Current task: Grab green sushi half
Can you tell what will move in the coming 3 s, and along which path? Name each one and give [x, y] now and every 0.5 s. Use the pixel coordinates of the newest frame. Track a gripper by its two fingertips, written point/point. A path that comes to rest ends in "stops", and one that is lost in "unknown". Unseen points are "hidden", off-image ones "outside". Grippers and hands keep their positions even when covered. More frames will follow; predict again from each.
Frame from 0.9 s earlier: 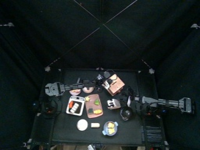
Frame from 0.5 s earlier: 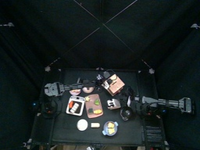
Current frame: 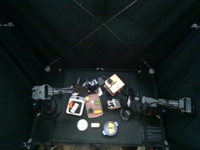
robot's left gripper: [105, 83]/[108, 89] [96, 95]/[97, 102] [93, 108]/[92, 115] [91, 109]/[91, 117] [91, 108]/[91, 115] stops

